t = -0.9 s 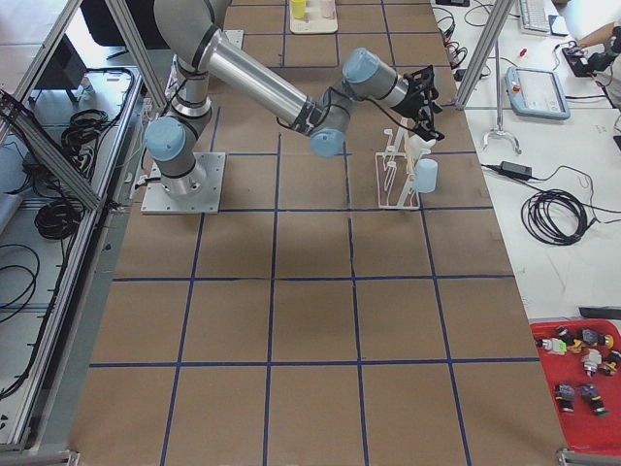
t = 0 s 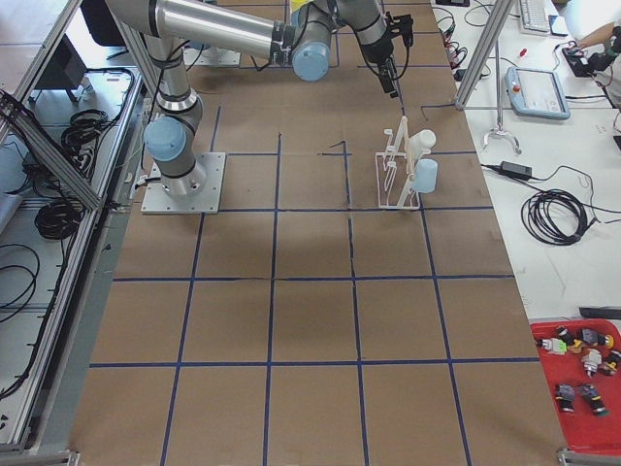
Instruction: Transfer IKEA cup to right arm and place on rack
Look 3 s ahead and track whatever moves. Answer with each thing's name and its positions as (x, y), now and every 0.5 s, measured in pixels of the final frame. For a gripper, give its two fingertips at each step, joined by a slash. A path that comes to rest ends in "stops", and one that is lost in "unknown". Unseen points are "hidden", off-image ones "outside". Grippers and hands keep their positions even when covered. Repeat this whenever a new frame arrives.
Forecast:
robot's right gripper: (394, 74)/(395, 96) (350, 62)/(350, 84) (334, 59)/(333, 80) stops

